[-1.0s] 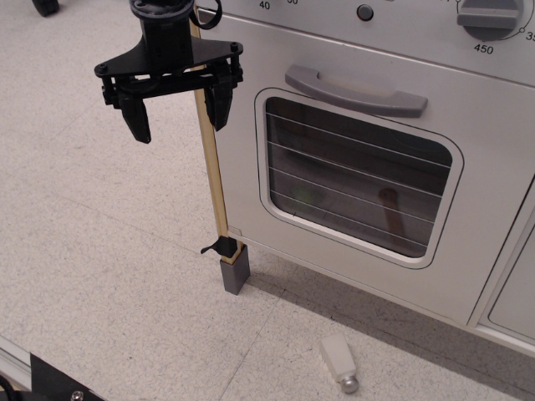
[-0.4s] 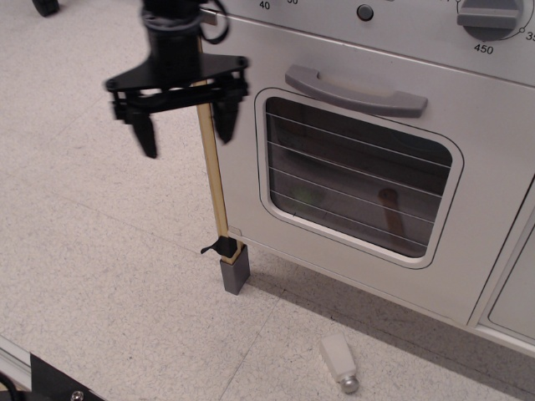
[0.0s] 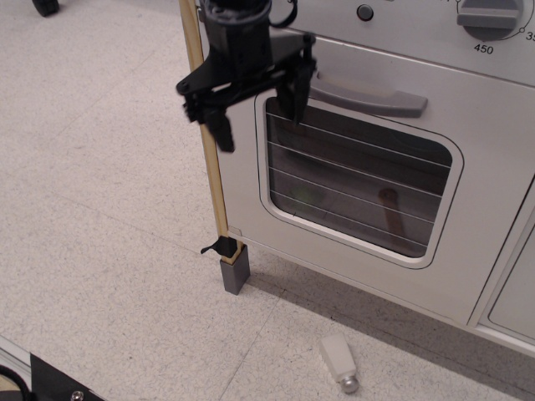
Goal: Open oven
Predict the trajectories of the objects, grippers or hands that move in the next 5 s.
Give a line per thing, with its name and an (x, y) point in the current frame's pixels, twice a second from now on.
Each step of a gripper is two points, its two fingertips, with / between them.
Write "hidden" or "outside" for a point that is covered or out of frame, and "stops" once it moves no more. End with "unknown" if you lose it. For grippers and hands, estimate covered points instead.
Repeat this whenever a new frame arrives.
white oven door with window and gray handle: (359, 170) (359, 170) (359, 170) (357, 173) (352, 186) (340, 202) (350, 189) (351, 187) (352, 186) (346, 194) (323, 219)
black two-finger gripper: (229, 151)/(296, 124) (284, 118)/(331, 73) (311, 131)/(349, 83) (319, 145)/(355, 94) (301, 163)/(340, 107) (267, 163)/(314, 114) (236, 124)/(286, 77) (308, 123)/(355, 72) (380, 132)/(423, 79) (370, 155)/(411, 100) (299, 176)/(373, 130)

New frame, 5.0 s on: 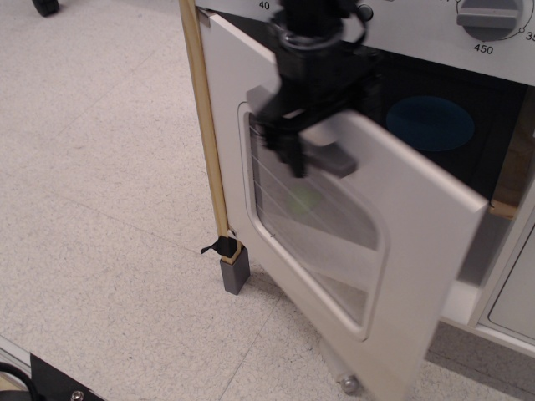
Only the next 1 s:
white oven door with window and gray handle: (323, 219) (241, 237) (145, 242)
black two-finger gripper: (299, 176)/(373, 130) (182, 161)/(258, 141) (88, 160)/(164, 154)

